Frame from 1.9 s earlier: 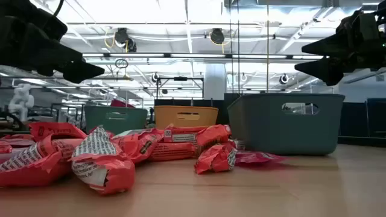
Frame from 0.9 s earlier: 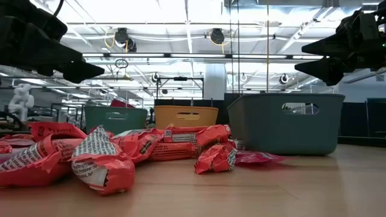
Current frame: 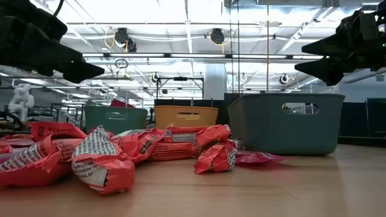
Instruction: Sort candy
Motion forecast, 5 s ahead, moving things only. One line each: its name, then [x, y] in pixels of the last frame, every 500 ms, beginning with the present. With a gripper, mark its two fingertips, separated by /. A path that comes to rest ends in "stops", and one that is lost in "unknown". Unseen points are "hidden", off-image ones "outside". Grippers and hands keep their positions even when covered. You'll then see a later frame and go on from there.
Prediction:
robot's right gripper: [301, 50]/[295, 67] [301, 50]/[295, 67] [301, 50]/[295, 67] [301, 50]/[295, 67] [301, 50]/[295, 67] [301, 50]/[295, 68] [301, 50]/[295, 68] [300, 47]/[295, 66] [298, 52]/[294, 67] [296, 66]/[292, 78] [293, 73]/[296, 84]

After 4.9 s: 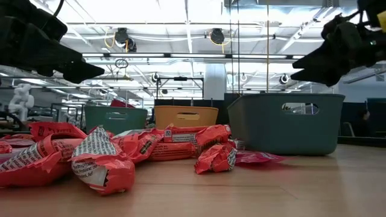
grey plastic basket: [286, 124] [286, 124] [286, 124] [286, 124] [296, 124] [295, 124] [293, 123] stops
robot's right gripper: [292, 68]/[291, 79] [306, 92]/[323, 104] [294, 110]/[317, 121] [302, 136]/[328, 139] [311, 141]/[315, 142] [312, 136]/[312, 136] [309, 133]/[309, 133] [310, 134]/[310, 134] [311, 135]/[311, 135] [305, 130]/[314, 131] [296, 92]/[305, 96]

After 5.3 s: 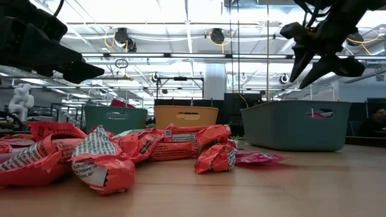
red candy bar with white label: [188, 135] [188, 135] [188, 135] [188, 135] [188, 135] [188, 135] [188, 135] [188, 135] [187, 135] [187, 133] [192, 119]
robot's right gripper: [291, 83]/[299, 88] [289, 85]/[296, 90] [244, 30]/[247, 39] [236, 25]/[240, 36] [223, 49]/[235, 69] [186, 40]/[195, 55] [207, 59]/[205, 69] [203, 104]/[197, 106] [197, 134]/[191, 131] [197, 144]/[194, 142] [189, 113]/[187, 113]

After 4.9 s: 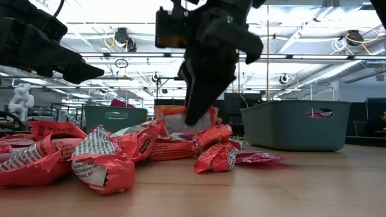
red candy bar with white label: [187, 121] [213, 111] [229, 73] [252, 57] [275, 64] [285, 86] [290, 96] [290, 96] hidden hidden hidden
robot's right gripper: [189, 119]/[188, 119] [221, 111]/[220, 112] [227, 59]/[226, 60] [258, 67]/[259, 69] [274, 69]/[279, 71] [285, 96]/[291, 97] [287, 102]/[292, 102] [287, 102]/[292, 103] [285, 102]/[297, 103] [263, 78]/[273, 84] [248, 61]/[257, 70]

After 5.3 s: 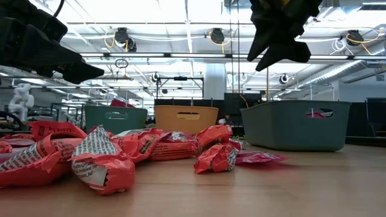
robot's left gripper: [103, 74]/[80, 61] [106, 68]/[92, 44] [108, 60]/[100, 45] [100, 80]/[94, 63] [100, 64]/[91, 43] [104, 86]/[103, 84] [113, 118]/[123, 117] [107, 137]/[119, 140] [106, 142]/[117, 145] [112, 133]/[118, 134] [123, 101]/[124, 100]
robot's right gripper: [249, 62]/[256, 70] [255, 66]/[262, 74] [276, 73]/[283, 78] [281, 50]/[289, 56] [298, 44]/[302, 53] [300, 49]/[303, 57] stops

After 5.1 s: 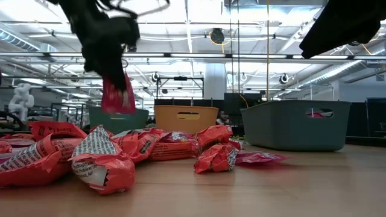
pink candy packet: [118, 95] [107, 72] [112, 77] hidden hidden hidden hidden hidden hidden hidden hidden
robot's left gripper: [123, 87]/[124, 87] [109, 68]/[110, 67] [118, 75]/[118, 75] [117, 90]/[118, 90] [117, 92]/[118, 92] [113, 85]/[116, 84] [93, 81]/[97, 77] [86, 82]/[89, 76] [84, 77]/[86, 70] [84, 82]/[83, 77] [91, 75]/[87, 69]
robot's right gripper: [300, 49]/[303, 56] [300, 49]/[303, 56] [300, 49]/[302, 56] [301, 48]/[303, 56] [301, 49]/[304, 57] [302, 49]/[304, 57] [302, 49]/[304, 57] [301, 48]/[304, 56] [301, 48]/[304, 56] [296, 40]/[299, 50] [290, 32]/[293, 45]

